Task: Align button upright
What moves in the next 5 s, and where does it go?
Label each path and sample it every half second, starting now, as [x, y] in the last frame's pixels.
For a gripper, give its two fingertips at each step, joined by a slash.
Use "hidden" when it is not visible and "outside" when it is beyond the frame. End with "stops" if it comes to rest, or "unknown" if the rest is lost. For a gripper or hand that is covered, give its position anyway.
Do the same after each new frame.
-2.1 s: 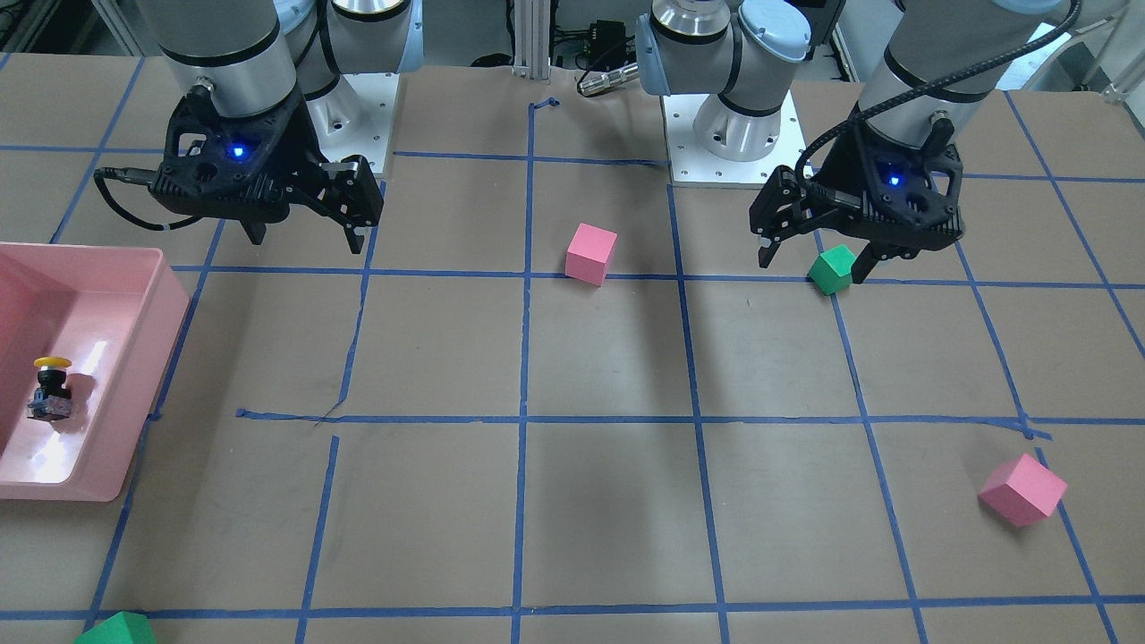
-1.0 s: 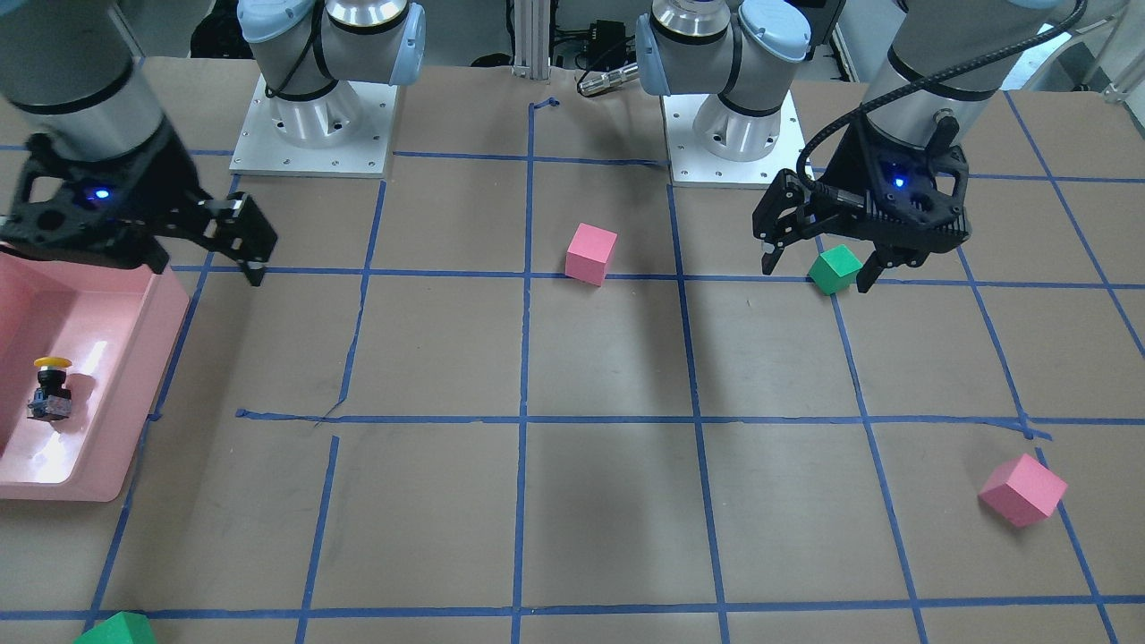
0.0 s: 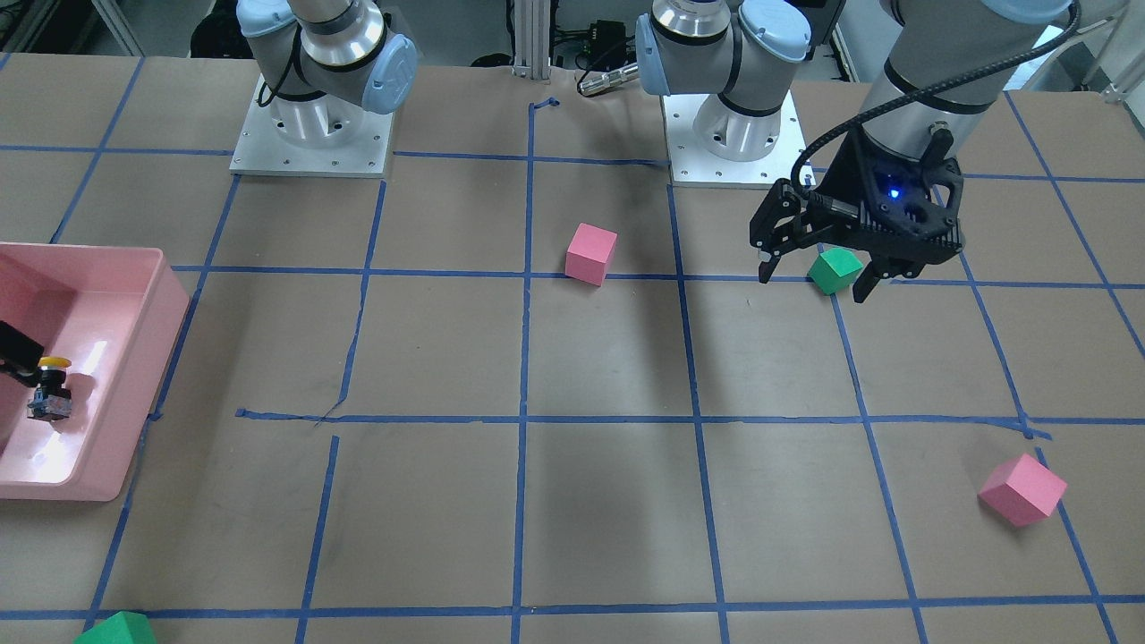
yellow-capped black push button: [50, 388] [50, 388] [50, 388] [50, 388] [50, 388] [50, 388] [49, 389] [47, 390] [45, 391] [25, 387] hidden
robot's left gripper: [853, 294]/[768, 279] [849, 299]/[765, 284] [848, 300]/[764, 285] [847, 304]/[763, 288] [843, 303]/[760, 285] [843, 301]/[760, 283] [848, 305]/[765, 283] [840, 306]/[759, 284] [834, 306]/[753, 283] stops
robot's right gripper: [47, 388]/outside [66, 406]/outside [87, 398]/[13, 399] [95, 401]/[21, 404] [99, 402]/[26, 405] [104, 405]/[33, 409] [107, 412]/[36, 415] [115, 408]/[50, 414] [90, 414]/[64, 417] [39, 414]/[9, 417] [144, 406]/[111, 409]

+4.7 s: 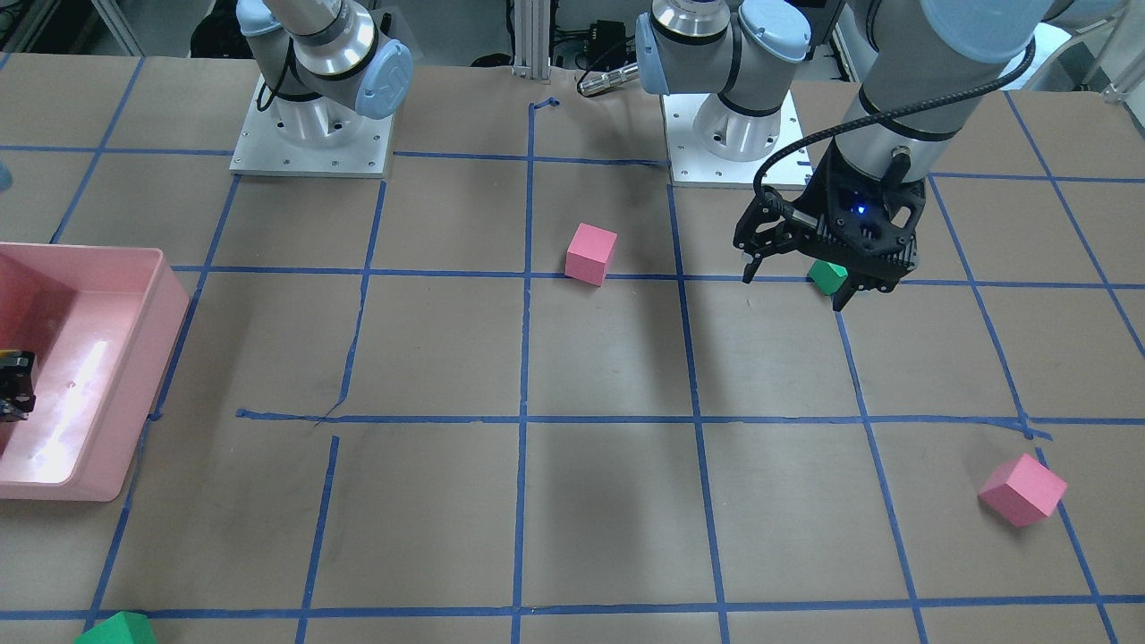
yellow-capped black push button: [12, 385] hidden hidden hidden hidden hidden hidden hidden hidden [533, 395] [533, 395]
robot's left gripper: [829, 304]/[749, 281] [826, 303]/[748, 280] [822, 299]/[743, 275] [849, 290]/[765, 269] [864, 296]/[782, 284] [854, 290]/[776, 293] [836, 293]/[762, 298] [831, 293]/[758, 298] [806, 295]/[737, 302] [719, 324]/[654, 333] [631, 350]/[571, 361]
robot's right gripper: [51, 409]/[19, 412] [250, 406]/[218, 408] [464, 406]/[437, 409] [552, 412]/[529, 415] [559, 411]/[537, 414] [554, 408]/[533, 411] [569, 401]/[518, 408] [548, 400]/[480, 409] [395, 370]/[315, 377] [315, 283]/[219, 287] [308, 242]/[206, 246]

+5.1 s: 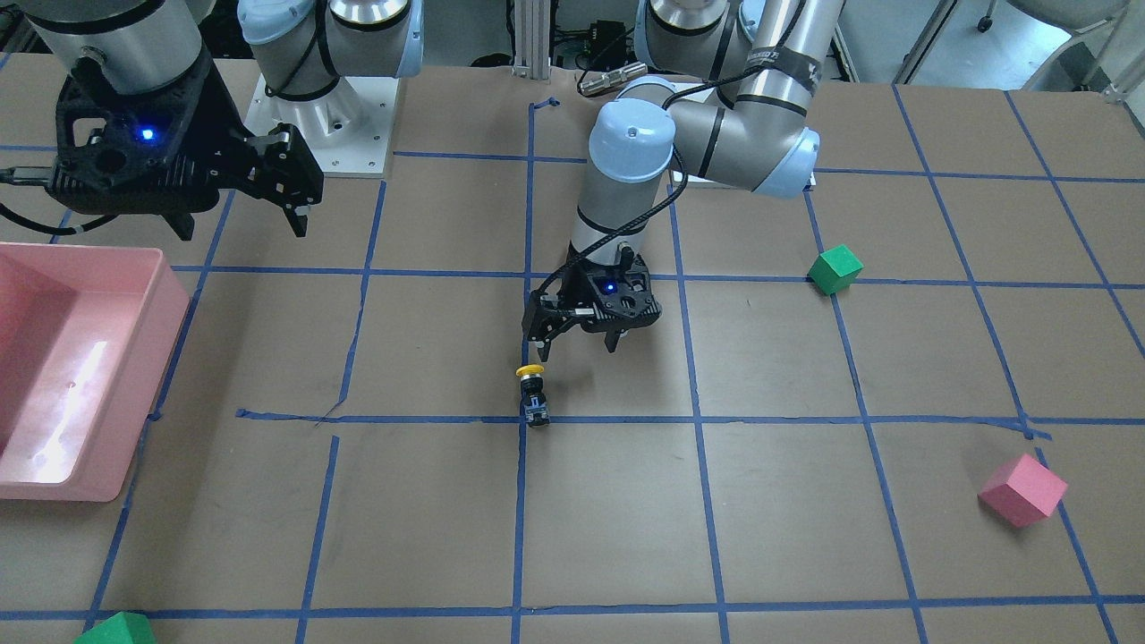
yellow-capped black push button: [533, 395] [533, 395] [533, 396] [530, 399] [527, 403] [523, 395] [517, 378] [514, 366] stops
robot's left gripper: [615, 349]/[555, 358] [585, 357]/[525, 364] [571, 365]/[517, 371] [565, 373]/[515, 379] [544, 388]/[517, 392] [538, 367]/[515, 379] [533, 350]/[518, 370] [513, 335]/[502, 358] [515, 335]/[504, 358] [516, 335]/[506, 358] [532, 323]/[511, 374]
robot's right gripper: [308, 236]/[206, 241] [313, 218]/[209, 223] stops

